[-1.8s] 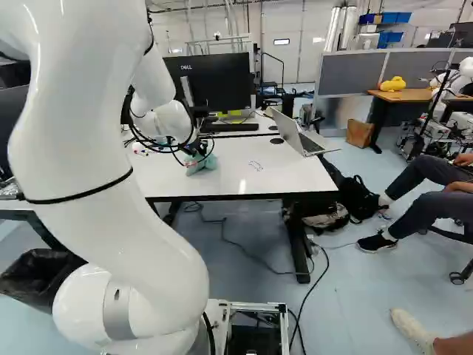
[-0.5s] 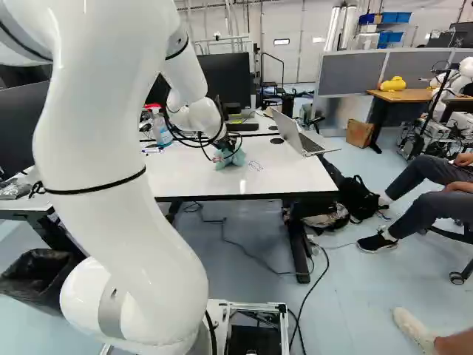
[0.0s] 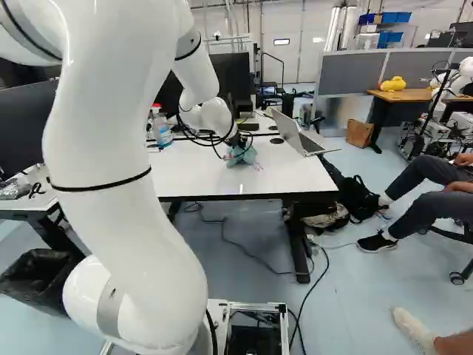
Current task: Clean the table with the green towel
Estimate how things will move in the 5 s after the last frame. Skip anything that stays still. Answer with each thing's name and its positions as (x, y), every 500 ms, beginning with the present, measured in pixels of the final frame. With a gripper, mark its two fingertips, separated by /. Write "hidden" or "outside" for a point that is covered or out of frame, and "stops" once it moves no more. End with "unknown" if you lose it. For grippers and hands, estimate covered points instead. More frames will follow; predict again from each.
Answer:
green towel: (242, 155) (249, 156) (250, 157) (251, 158) (251, 158) (252, 158) (256, 158) (263, 160) (266, 164) (259, 166) (250, 165)
robot's right gripper: (242, 150)/(245, 150) (252, 153)/(255, 154) (252, 155)/(256, 155) (252, 160)/(255, 160) (252, 160)/(255, 160) (252, 159)/(255, 160) (259, 158)/(262, 159) (266, 162)/(270, 162) (268, 167)/(271, 168) (260, 170)/(263, 171) (249, 168)/(252, 169)

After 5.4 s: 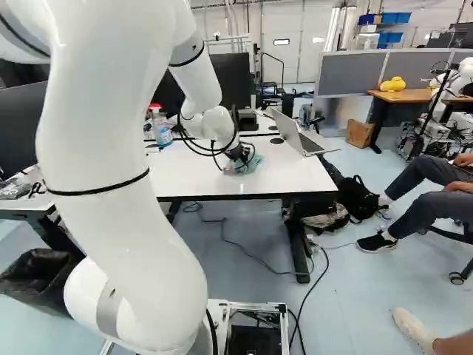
green towel: (244, 163) (245, 159) (254, 158) (262, 161) (259, 165) (251, 165) (248, 162) (251, 158) (249, 158) (241, 158) (229, 158)
robot's right gripper: (244, 165)/(247, 165) (246, 160)/(249, 160) (256, 159)/(259, 160) (263, 163)/(267, 164) (260, 169)/(263, 169) (250, 169)/(253, 169) (247, 163)/(250, 164) (253, 160)/(256, 160) (253, 157)/(256, 157) (243, 153)/(246, 153) (231, 153)/(234, 153)

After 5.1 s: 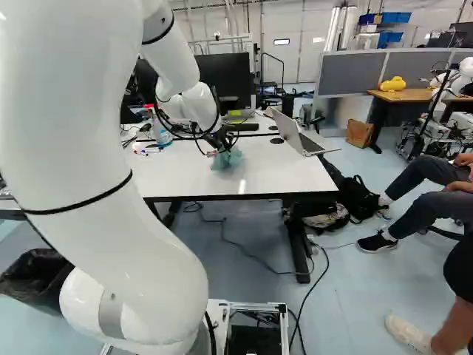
green towel: (227, 158) (224, 157) (221, 156) (233, 153) (244, 155) (248, 158) (250, 160) (250, 162) (250, 163) (250, 163) (254, 162)
robot's right gripper: (228, 154)/(231, 154) (220, 152)/(223, 152) (222, 151)/(226, 151) (234, 147)/(237, 147) (245, 149)/(249, 149) (250, 154)/(253, 154) (250, 156)/(253, 156) (249, 162)/(252, 162) (248, 165)/(252, 165) (248, 164)/(252, 165) (255, 161)/(258, 162)

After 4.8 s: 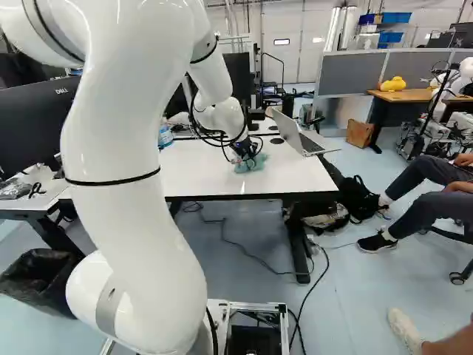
green towel: (251, 162) (257, 161) (254, 163) (250, 162) (252, 160) (259, 160) (255, 163) (252, 162) (248, 159) (240, 156) (232, 155)
robot's right gripper: (251, 162)/(254, 162) (261, 162)/(264, 162) (258, 166)/(261, 167) (249, 164)/(252, 164) (253, 160)/(256, 160) (261, 162)/(264, 162) (256, 165)/(259, 166) (252, 163)/(255, 163) (251, 158)/(254, 158) (241, 152)/(245, 152) (232, 151)/(235, 151)

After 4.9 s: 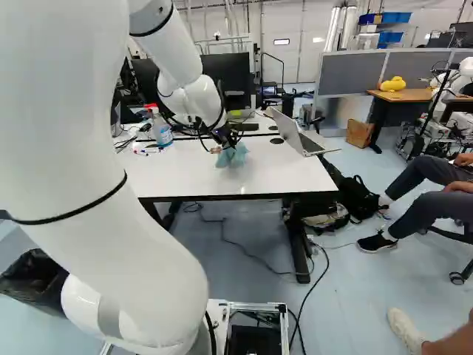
green towel: (232, 155) (230, 155) (225, 154) (216, 154) (205, 154) (194, 154) (184, 155) (173, 155) (163, 155) (163, 163) (165, 166)
robot's right gripper: (233, 150)/(236, 150) (231, 151)/(235, 151) (227, 150)/(230, 150) (217, 148)/(220, 148) (206, 148)/(209, 148) (196, 148)/(199, 148) (185, 149)/(189, 148) (175, 149)/(179, 148) (165, 150)/(168, 149) (160, 150)/(165, 149) (148, 151)/(175, 145)

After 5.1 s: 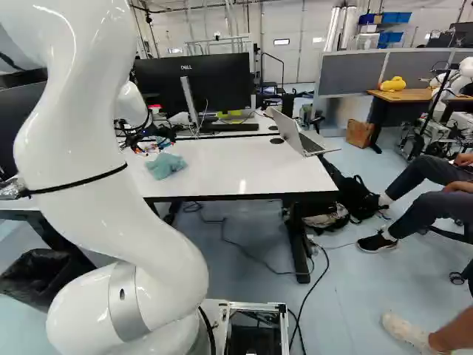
robot's right gripper: (147, 151)/(175, 145) (148, 151)/(177, 145) (155, 151)/(184, 146) (166, 152)/(195, 148) (180, 156)/(210, 152) (192, 161)/(222, 159) (198, 166)/(230, 165) (201, 169)/(234, 169) stops

